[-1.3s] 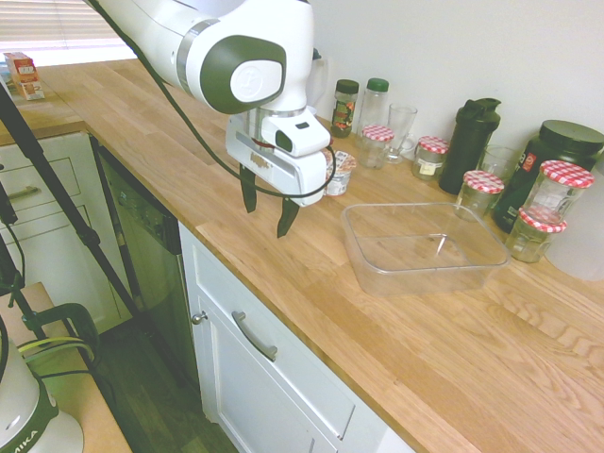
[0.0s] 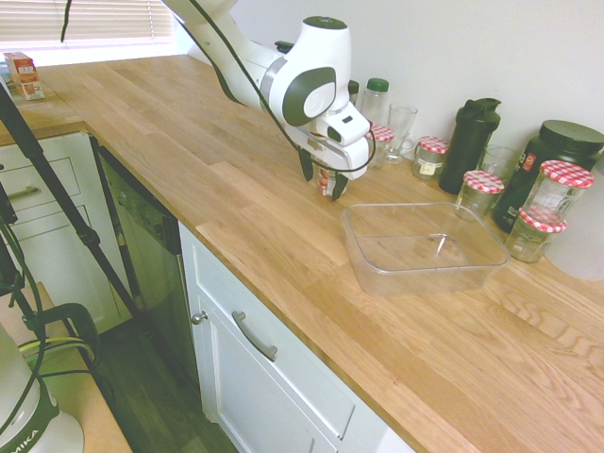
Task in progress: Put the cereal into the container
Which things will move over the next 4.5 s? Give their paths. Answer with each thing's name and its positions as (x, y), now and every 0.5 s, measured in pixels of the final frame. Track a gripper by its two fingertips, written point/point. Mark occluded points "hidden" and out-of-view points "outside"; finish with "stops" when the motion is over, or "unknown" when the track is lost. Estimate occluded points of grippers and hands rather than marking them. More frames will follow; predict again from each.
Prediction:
small cereal cup: (335, 173) (333, 172) (331, 169) (354, 162) (376, 154) (398, 156) (413, 197) (429, 237) (430, 247) (427, 250)
gripper: (336, 195)/(311, 177) (340, 188)/(315, 170) (342, 183)/(314, 170) (342, 183)/(318, 172) (363, 165)/(341, 155) (413, 166)/(387, 153) (441, 219)/(414, 200) (441, 262)/(414, 243) (436, 262)/(411, 244) (436, 263)/(411, 245)

